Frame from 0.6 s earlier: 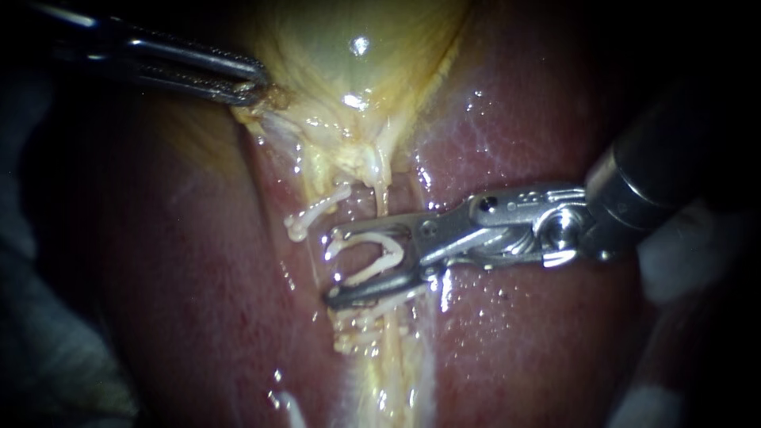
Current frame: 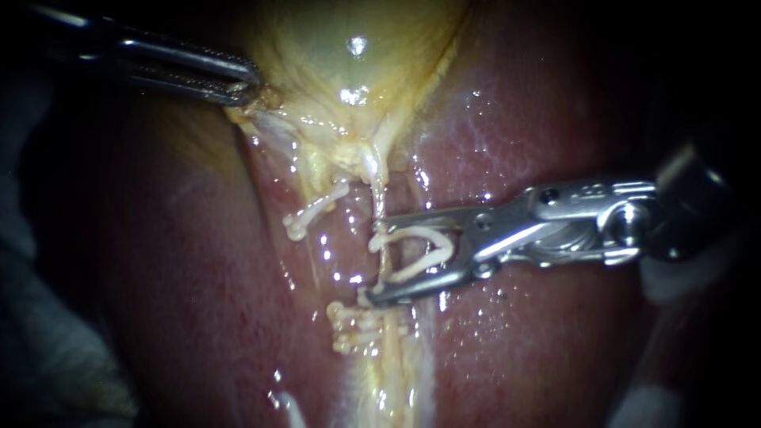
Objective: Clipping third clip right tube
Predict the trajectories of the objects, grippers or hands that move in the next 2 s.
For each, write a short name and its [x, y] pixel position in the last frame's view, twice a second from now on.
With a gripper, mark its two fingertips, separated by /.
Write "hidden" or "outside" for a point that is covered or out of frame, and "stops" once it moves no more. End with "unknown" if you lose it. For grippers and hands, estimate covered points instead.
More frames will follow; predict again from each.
white surgical clip: [413, 257] [430, 231] [407, 220] [369, 229] [356, 220]
thin pale tissue tube: [382, 231] [379, 229] [376, 229] [369, 229] [364, 227]
right gripper: [378, 226]/[363, 298] [392, 204]/[387, 270] [371, 195]/[363, 255] [331, 203]/[322, 263] [317, 197]/[309, 247]

